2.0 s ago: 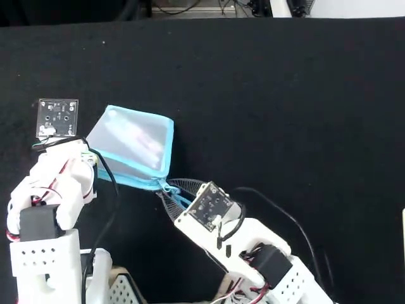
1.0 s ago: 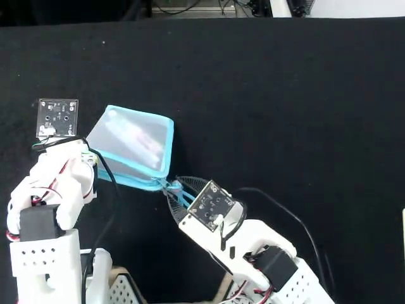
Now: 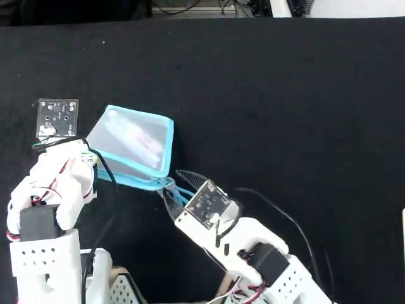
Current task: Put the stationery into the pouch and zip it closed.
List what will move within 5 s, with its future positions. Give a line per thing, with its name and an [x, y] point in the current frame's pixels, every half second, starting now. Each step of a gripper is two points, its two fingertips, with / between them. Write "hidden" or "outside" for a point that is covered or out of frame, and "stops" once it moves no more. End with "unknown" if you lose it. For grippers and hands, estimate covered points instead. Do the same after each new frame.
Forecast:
right gripper: [163, 188]/[175, 170] [163, 187]/[169, 178] [159, 194]/[163, 189] [154, 202]/[162, 192] [154, 201]/[168, 183] [160, 192]/[172, 179] [160, 193]/[172, 181] [160, 193]/[172, 183] [161, 194]/[171, 183] [163, 192]/[171, 182] [168, 187]/[174, 181]

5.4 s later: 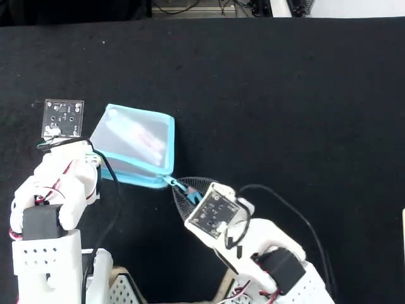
blue-trimmed translucent zipper pouch: [132, 146] [126, 142] [119, 134] [111, 126] [108, 128] [115, 135] [115, 147] [128, 193] stops
left gripper: [88, 154]/[93, 154] [82, 144]/[88, 143] [75, 130]/[82, 130] [55, 120]/[72, 116] [32, 124]/[61, 115] [20, 137]/[53, 126] [71, 140]/[99, 141] [99, 132]/[125, 136] [73, 133]/[99, 131] [48, 134]/[73, 125] [28, 134]/[52, 120]
right gripper: [172, 184]/[176, 179] [159, 166]/[163, 162] [148, 150]/[152, 146] [145, 143]/[149, 139] [145, 138]/[149, 134] [151, 131]/[155, 127] [152, 128]/[158, 123] [166, 155]/[171, 151] [180, 168]/[185, 164] [195, 181]/[200, 177] [211, 193]/[216, 189]

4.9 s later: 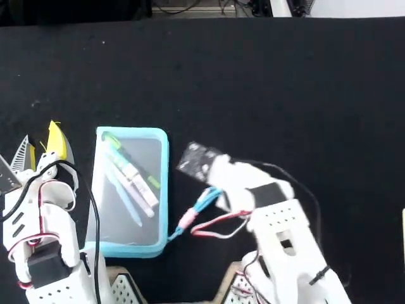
blue-trimmed translucent zipper pouch: [128, 193] [134, 191] [134, 191] [136, 188] [140, 181] [145, 174] [148, 177] [152, 173] [150, 161] [137, 147] [137, 129]
left gripper: [28, 134]/[52, 120] [28, 135]/[52, 121] [28, 136]/[52, 122] [29, 136]/[53, 123] [30, 137]/[53, 123] [30, 138]/[54, 124] [30, 138]/[54, 124] [35, 138]/[59, 125] [64, 138]/[88, 130] [114, 139]/[138, 140] [150, 142]/[172, 149]
right gripper: [206, 192]/[211, 188] [210, 209]/[213, 205] [193, 228]/[195, 224] [196, 221]/[198, 216] [202, 205]/[206, 201] [209, 190]/[213, 186] [226, 202]/[230, 198] [229, 192]/[233, 188] [216, 156]/[221, 152] [185, 119]/[191, 114] [171, 93]/[181, 84]

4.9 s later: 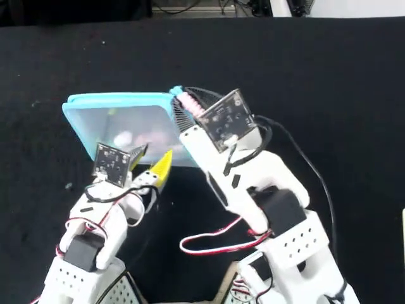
blue-trimmed translucent zipper pouch: [134, 130] [151, 126] [162, 136] [162, 172] [162, 151] [166, 137] [176, 150] [187, 174] [178, 173] [175, 144] [176, 143]
left gripper: [149, 143]/[171, 149] [154, 139]/[177, 147] [112, 137]/[139, 139] [61, 132]/[91, 128] [121, 143]/[149, 149] [160, 141]/[182, 154] [141, 145]/[165, 158] [118, 151]/[145, 163] [139, 158]/[165, 175] [164, 146]/[193, 163] [163, 145]/[191, 163]
right gripper: [173, 96]/[184, 87] [162, 82]/[173, 72] [156, 95]/[167, 84] [135, 131]/[144, 118] [148, 100]/[158, 86] [146, 87]/[156, 75] [141, 113]/[152, 101] [156, 136]/[166, 123] [158, 137]/[169, 124] [159, 115]/[170, 103] [161, 114]/[172, 102]

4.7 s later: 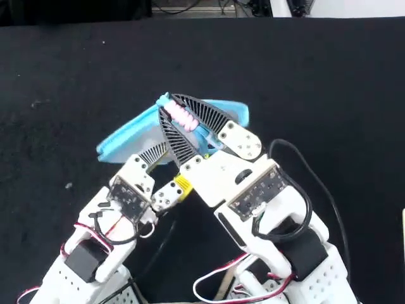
blue-trimmed translucent zipper pouch: [174, 132] [177, 150] [180, 168] [187, 165] [204, 158] [183, 119] [161, 117] [174, 149] [195, 178] stops
left gripper: [175, 141]/[204, 158] [155, 148]/[182, 165] [135, 155]/[160, 172] [148, 159]/[169, 176] [164, 160]/[184, 179] [171, 149]/[194, 165] [178, 152]/[200, 167] [160, 149]/[183, 162] [113, 123]/[144, 133] [125, 124]/[155, 131] [144, 110]/[171, 117]
right gripper: [159, 107]/[171, 94] [162, 119]/[172, 107] [164, 132]/[174, 120] [175, 118]/[186, 106] [187, 89]/[202, 77] [161, 68]/[175, 55] [158, 80]/[171, 67] [170, 104]/[181, 93] [196, 146]/[207, 134] [198, 149]/[209, 138] [199, 149]/[209, 137]

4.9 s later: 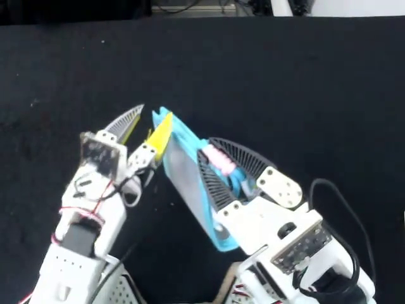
blue-trimmed translucent zipper pouch: [196, 179] [194, 175] [195, 177] [196, 179] [191, 191] [184, 206] [178, 220] [175, 227] [172, 233] [169, 237] [167, 238]
left gripper: [144, 105]/[171, 112] [143, 130]/[169, 139] [147, 107]/[174, 114] [150, 84]/[178, 89] [147, 101]/[174, 107] [142, 128]/[168, 136] [135, 151]/[160, 160] [121, 158]/[143, 164] [107, 164]/[127, 169] [101, 178]/[123, 182] [108, 191]/[133, 194]
right gripper: [199, 149]/[209, 138] [198, 146]/[209, 135] [194, 143]/[205, 132] [190, 140]/[201, 129] [195, 158]/[208, 142] [202, 181]/[217, 159] [206, 201]/[222, 176] [194, 207]/[208, 185] [182, 213]/[193, 195] [179, 213]/[188, 197] [184, 208]/[193, 192]

